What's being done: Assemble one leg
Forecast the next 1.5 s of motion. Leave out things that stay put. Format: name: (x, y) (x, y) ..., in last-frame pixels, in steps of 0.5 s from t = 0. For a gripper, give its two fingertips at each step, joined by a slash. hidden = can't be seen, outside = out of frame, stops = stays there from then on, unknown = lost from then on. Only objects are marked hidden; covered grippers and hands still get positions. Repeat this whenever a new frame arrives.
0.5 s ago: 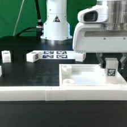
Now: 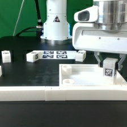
gripper: (105, 67)/(116, 68) (106, 66)/(113, 69) (109, 66)/(110, 69) (105, 64)/(112, 71)

